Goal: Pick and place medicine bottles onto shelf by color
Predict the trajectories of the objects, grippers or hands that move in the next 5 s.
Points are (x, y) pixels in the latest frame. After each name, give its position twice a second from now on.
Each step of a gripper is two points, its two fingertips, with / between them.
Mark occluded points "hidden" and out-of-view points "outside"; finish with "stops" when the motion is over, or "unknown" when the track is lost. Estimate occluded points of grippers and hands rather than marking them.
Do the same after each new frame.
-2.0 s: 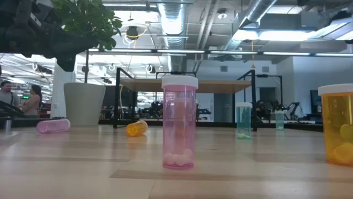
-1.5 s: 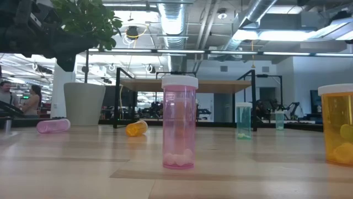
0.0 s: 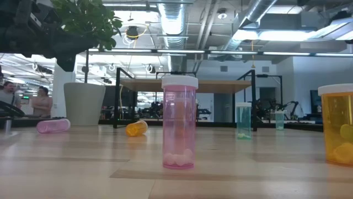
robot's left gripper: (93, 47)/(93, 47) (93, 46)/(93, 46) (93, 47)/(93, 46) (93, 47)/(93, 47) (93, 46)/(93, 46) (93, 47)/(93, 47) (92, 49)/(92, 48) (87, 24)/(87, 24) (93, 15)/(93, 15) (110, 2)/(110, 2) (119, 8)/(119, 8)

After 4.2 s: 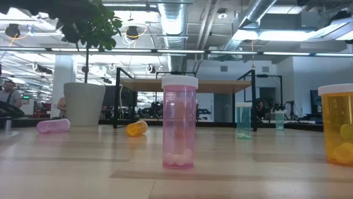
robot's left gripper: (100, 10)/(100, 10) (115, 3)/(115, 3) (124, 15)/(124, 15) (126, 29)/(126, 29) outside outside (168, 40)/(168, 39) (177, 74)/(178, 69) (174, 72)/(174, 65) (186, 70)/(187, 64) (188, 73)/(192, 67)

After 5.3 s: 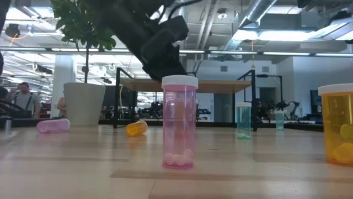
orange pill bottle with white cap: (184, 118) (187, 118) (189, 118) (190, 117) (195, 111) (192, 69) (176, 46) (162, 50) (154, 60) (151, 68) (153, 74)
robot's left gripper: (188, 94)/(192, 93) (185, 98)/(187, 95) (184, 104)/(185, 102) (185, 106)/(186, 104) (192, 95)/(193, 93) (188, 54)/(192, 52) (170, 32)/(176, 31) (160, 48)/(167, 48) (146, 59)/(154, 56) (146, 64)/(153, 62) (148, 73)/(156, 71)

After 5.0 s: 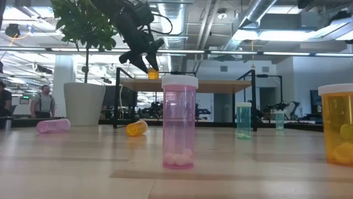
robot's left gripper: (148, 73)/(156, 71) (147, 73)/(155, 71) (146, 71)/(154, 69) (145, 71)/(152, 70) (144, 71)/(154, 69) (144, 57)/(154, 53) (144, 19)/(148, 9) outside outside outside outside

